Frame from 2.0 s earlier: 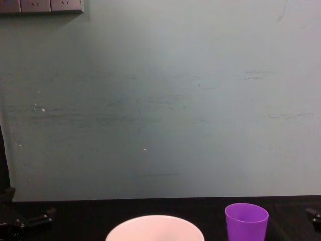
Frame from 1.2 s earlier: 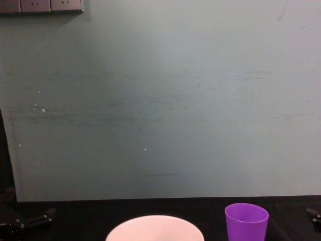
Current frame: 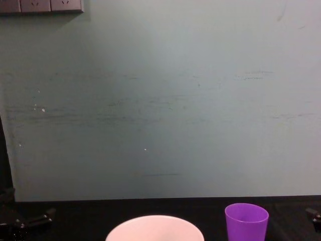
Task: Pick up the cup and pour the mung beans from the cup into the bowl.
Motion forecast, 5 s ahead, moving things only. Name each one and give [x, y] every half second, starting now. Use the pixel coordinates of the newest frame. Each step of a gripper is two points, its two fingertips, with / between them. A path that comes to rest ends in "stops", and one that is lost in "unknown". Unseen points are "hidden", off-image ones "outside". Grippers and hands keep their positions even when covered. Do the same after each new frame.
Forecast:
robot's right gripper: [310, 214]/outside [312, 216]/outside outside outside outside outside/[298, 228] [244, 237]/[272, 219] [234, 233]/[262, 217] [223, 230]/[251, 215] [220, 227]/[248, 212] [221, 227]/[248, 213]

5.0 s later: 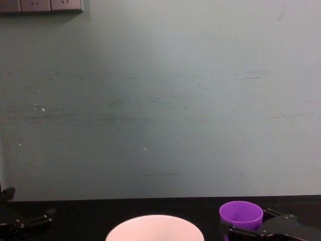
purple plastic cup: [241, 226] [240, 226] [253, 208] [263, 179] [266, 135] [265, 105] [264, 98] stops
robot's right gripper: [221, 227]/[248, 213] [223, 225]/[245, 213] [235, 202]/[257, 191] [245, 168]/[267, 159] [249, 122]/[271, 118] [246, 84]/[269, 83] stops

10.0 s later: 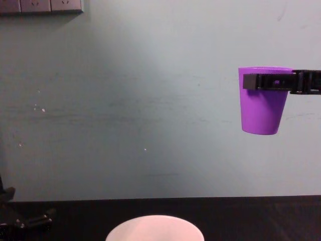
purple plastic cup: [264, 100] [258, 109] [232, 151] [217, 178] [210, 185] [205, 190] [200, 191] [195, 191] [193, 190] [203, 180] [229, 164]
mung beans: hidden hidden hidden hidden hidden [203, 202] hidden [182, 211] [176, 223] hidden hidden
robot's right gripper: [246, 83]/[268, 82] [241, 93]/[263, 91] [216, 140]/[237, 131] [200, 187]/[216, 159] [199, 207]/[206, 170] [199, 211]/[195, 172] [194, 214]/[186, 175] [192, 215]/[177, 177] [192, 213]/[172, 180] [199, 205]/[180, 170] [219, 174]/[234, 141]

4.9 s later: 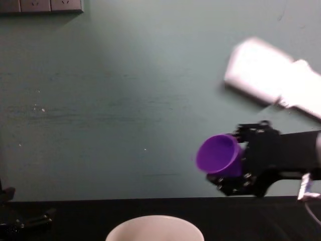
purple plastic cup: [223, 158] [253, 188] [249, 216] [247, 225] [247, 224] [247, 225] [244, 229] [243, 232] stops
robot's right gripper: [213, 178]/[225, 142] [240, 180]/[260, 161] [232, 210]/[252, 198] [231, 223]/[250, 211] [231, 222]/[250, 210] [231, 228]/[250, 212] [228, 232]/[246, 218] [225, 235]/[250, 216] [231, 209]/[257, 193] [290, 189]/outside [320, 200]/outside

